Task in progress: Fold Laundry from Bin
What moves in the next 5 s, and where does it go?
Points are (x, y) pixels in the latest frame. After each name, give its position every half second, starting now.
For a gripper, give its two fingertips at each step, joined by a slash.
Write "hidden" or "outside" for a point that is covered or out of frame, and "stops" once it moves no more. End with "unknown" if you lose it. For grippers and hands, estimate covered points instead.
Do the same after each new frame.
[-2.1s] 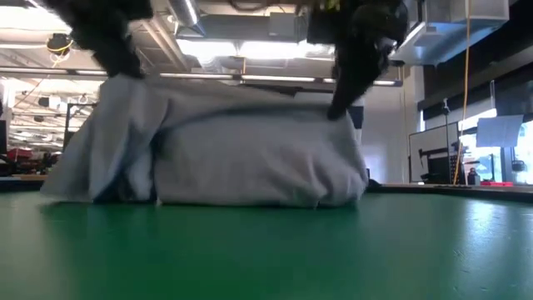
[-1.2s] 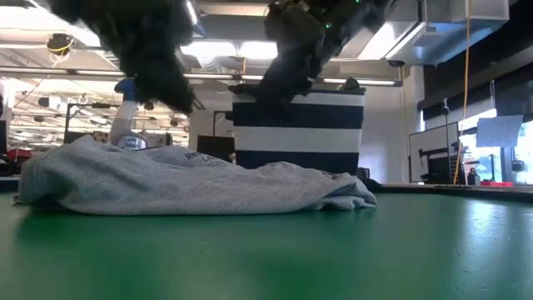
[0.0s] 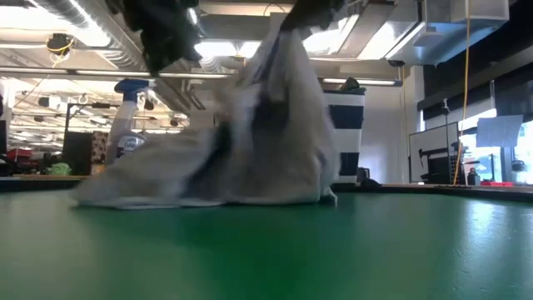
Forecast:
grey t-shirt: (243, 143) (245, 143) (246, 143) (248, 143) (264, 117) (279, 84) (277, 100) (269, 143) (271, 168) stops
robot's left gripper: (202, 54)/(201, 40) (246, 79)/(250, 57) (284, 104)/(295, 89) (293, 109)/(305, 98) (272, 16)/(272, 15) outside outside (181, 86)/(181, 86) (142, 137)/(142, 137) (146, 137)/(145, 137) (146, 136)/(146, 136)
robot's right gripper: (284, 29)/(284, 29) (297, 25)/(297, 25) (298, 29)/(298, 30) (298, 29)/(298, 29) outside outside outside (305, 88)/(305, 88) (341, 150)/(341, 151) (323, 89)/(318, 93) (306, 149)/(301, 154)

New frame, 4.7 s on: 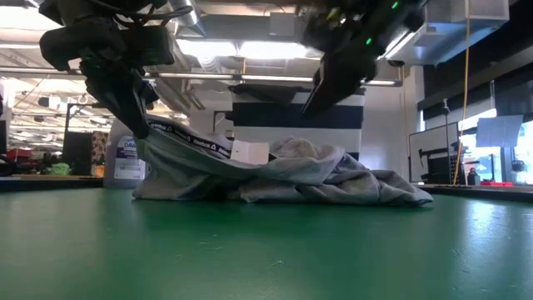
grey t-shirt: (271, 168) (271, 169) (268, 160) (271, 88) (258, 58) (237, 82) (225, 96) (225, 96) (226, 96) (249, 89) (277, 74)
robot's left gripper: (147, 136)/(146, 136) (146, 136)/(146, 136) (137, 131)/(136, 130) outside outside outside outside outside outside outside outside
robot's right gripper: (301, 120)/(299, 121) (310, 157)/(303, 160) (323, 121)/(322, 121) outside outside outside/(339, 3) (288, 35)/(287, 49) (235, 55)/(237, 66) (224, 60)/(225, 63) outside outside

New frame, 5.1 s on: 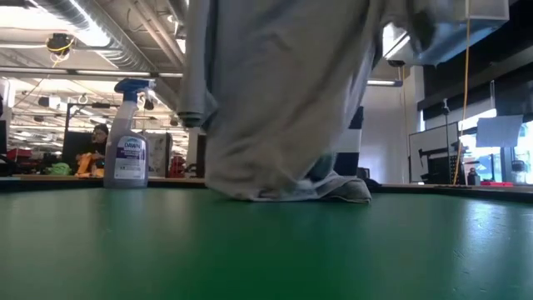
grey t-shirt: (283, 71) (283, 71) (283, 71) (277, 88) (266, 117) (266, 150) (279, 200) (276, 212) (275, 217) stops
robot's left gripper: outside outside outside outside outside (205, 10)/(205, 10) (200, 100)/(200, 101) (192, 85)/(197, 84) (156, 152)/(162, 149) (153, 181)/(162, 179) (161, 192)/(170, 189)
robot's right gripper: outside outside outside outside outside (389, 25)/(389, 25) (372, 129)/(373, 129) (374, 129)/(381, 128) (362, 104)/(366, 112) (379, 138)/(383, 145) (377, 137)/(380, 144)

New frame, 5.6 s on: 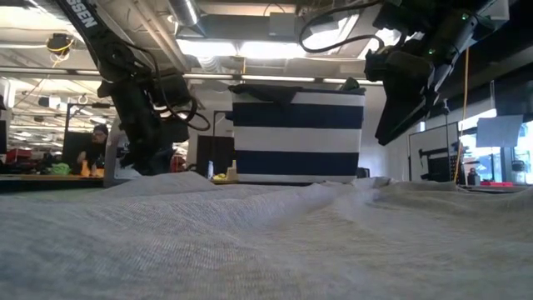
robot's left gripper: (167, 195)/(170, 195) (134, 158)/(134, 158) (113, 162)/(114, 163) (117, 180)/(119, 181) (146, 178)/(148, 178) (140, 189)/(143, 190) (118, 180)/(122, 181) (111, 182)/(115, 183) (109, 190)/(113, 192) (69, 169)/(70, 172) (101, 183)/(105, 184)
robot's right gripper: (376, 139)/(380, 145) (382, 144)/(386, 148) (382, 144)/(385, 148) (379, 142)/(383, 146) (377, 141)/(382, 146) (378, 141)/(382, 146) (402, 153)/(404, 156) (415, 158)/(416, 159) (417, 159)/(418, 160) (436, 164)/(434, 161) (424, 162)/(424, 160)

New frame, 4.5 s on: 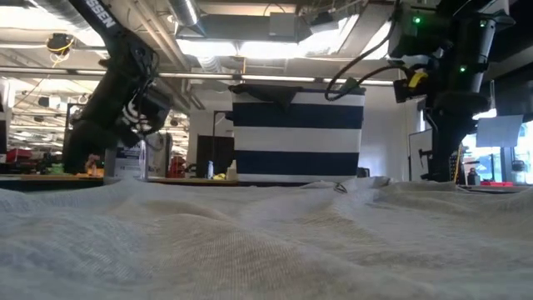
robot's left gripper: (69, 169)/(70, 172) (101, 183)/(105, 184) (90, 194)/(93, 197) (38, 173)/(36, 177) (100, 143)/(105, 142) (87, 193)/(95, 193) (17, 193)/(26, 193) (81, 178)/(88, 179) (31, 197)/(39, 198) outside (85, 147)/(89, 148)
robot's right gripper: (436, 164)/(434, 161) (424, 162)/(424, 160) (422, 161)/(422, 159) (422, 161)/(422, 159) (421, 160)/(422, 160) (398, 152)/(399, 153) (399, 152)/(400, 154) (399, 152)/(400, 153) (399, 152)/(400, 154) (404, 155)/(404, 155) (375, 140)/(377, 143)

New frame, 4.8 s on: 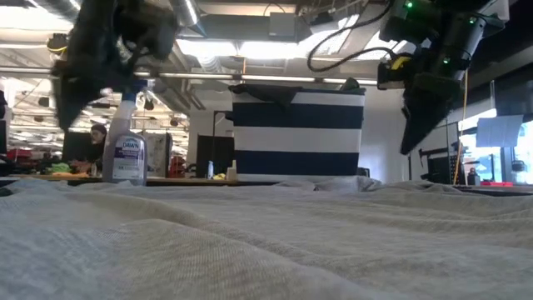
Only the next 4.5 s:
grey t-shirt: (259, 217) (259, 217) (263, 218) (265, 215) (266, 212) (266, 212) (264, 202) (261, 191) stops
robot's left gripper: (66, 129)/(69, 131) (121, 184)/(127, 182) (98, 197)/(102, 199) (174, 120)/(178, 115) (99, 42)/(69, 2) outside outside (114, 141)/(114, 141) (100, 115)/(89, 96) (68, 167)/(27, 167)
robot's right gripper: (399, 152)/(399, 153) (368, 155)/(370, 157) (438, 207)/(434, 203) (439, 97)/(429, 112) outside/(518, 99) outside/(506, 148) outside (410, 132)/(409, 133) (463, 107)/(441, 126) (496, 177)/(447, 171)

